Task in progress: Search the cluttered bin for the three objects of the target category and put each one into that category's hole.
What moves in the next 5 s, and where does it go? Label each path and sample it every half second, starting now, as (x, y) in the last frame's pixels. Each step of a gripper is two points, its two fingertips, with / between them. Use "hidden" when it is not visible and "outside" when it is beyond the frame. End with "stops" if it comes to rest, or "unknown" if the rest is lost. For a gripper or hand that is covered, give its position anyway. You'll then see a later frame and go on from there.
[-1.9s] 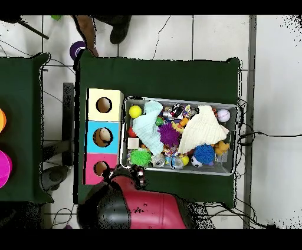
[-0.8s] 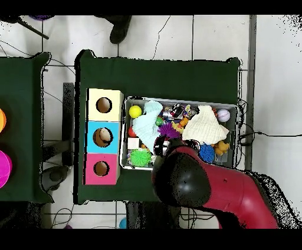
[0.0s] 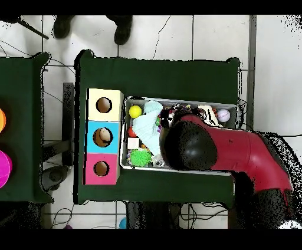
gripper: (175, 107)/(187, 107) (167, 92)/(180, 91) (167, 95)/(179, 93) (184, 102)/(195, 101) (193, 110)/(203, 109) (185, 111)/(194, 109) (176, 112)/(185, 109) (174, 113)/(183, 110) (173, 110)/(182, 107) (177, 103)/(186, 100) (180, 101)/(189, 98)

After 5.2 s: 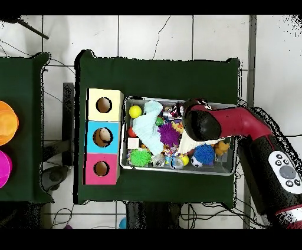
gripper: (181, 101)/(190, 99) (183, 103)/(192, 100) (186, 105)/(195, 101) (187, 104)/(195, 100) (185, 106)/(193, 102) (185, 107)/(190, 105) (186, 107)/(186, 107) (188, 106)/(188, 106) (187, 106)/(187, 106) (181, 107)/(181, 107) (181, 110)/(181, 110)

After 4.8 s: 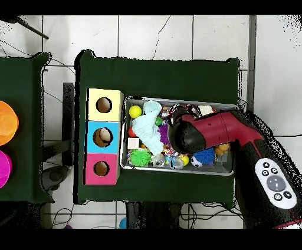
gripper: (180, 108)/(180, 108) (187, 112)/(187, 112) (193, 114)/(193, 114) (185, 116)/(194, 112) (182, 112)/(191, 109) (184, 109)/(193, 105) (184, 108)/(192, 104) (179, 106)/(187, 101) (179, 105)/(187, 100) (187, 109)/(195, 105) (184, 112)/(191, 108)

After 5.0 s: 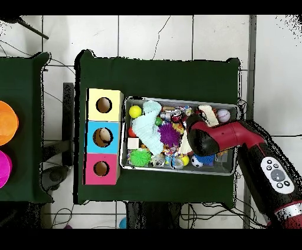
colorful candy packet: (187, 113) (183, 114) (180, 113) (177, 117) (163, 119) (136, 126) (118, 130) (107, 130) (107, 131) (110, 130) (110, 125)
gripper: (184, 112)/(192, 108) (182, 114)/(187, 111) (183, 114)/(183, 114) (181, 121)/(181, 121) (167, 124)/(167, 124) (137, 133)/(138, 133) (121, 137)/(121, 137) (111, 137)/(111, 137) (109, 139)/(109, 139) (112, 137)/(112, 137) (114, 131)/(114, 131)

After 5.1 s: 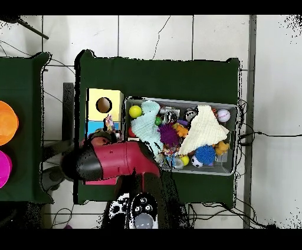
colorful candy packet: (109, 124) (104, 115) (108, 113) (114, 112) (114, 109) (109, 104) (106, 102) (110, 101) (108, 102) (101, 104) (99, 104)
gripper: (112, 130)/(112, 130) (105, 123)/(105, 123) (110, 119)/(110, 119) (116, 119)/(116, 119) (116, 116)/(116, 116) (109, 111)/(109, 111) (107, 108)/(107, 108) (111, 108)/(111, 108) (109, 109)/(109, 109) (101, 110)/(102, 110) (101, 111)/(101, 111)

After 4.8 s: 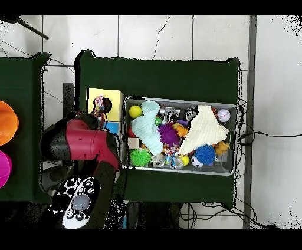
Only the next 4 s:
colorful candy packet: (99, 104) (100, 105) (101, 105) (102, 105) (103, 104) (104, 104) (103, 104) (101, 112) (101, 112)
gripper: (100, 110)/(100, 110) (102, 112)/(102, 112) (102, 112)/(102, 112) (102, 111)/(103, 111) (102, 107)/(107, 108) (102, 107)/(112, 107) (103, 108)/(112, 109) (101, 120)/(110, 121) (98, 120)/(108, 121)

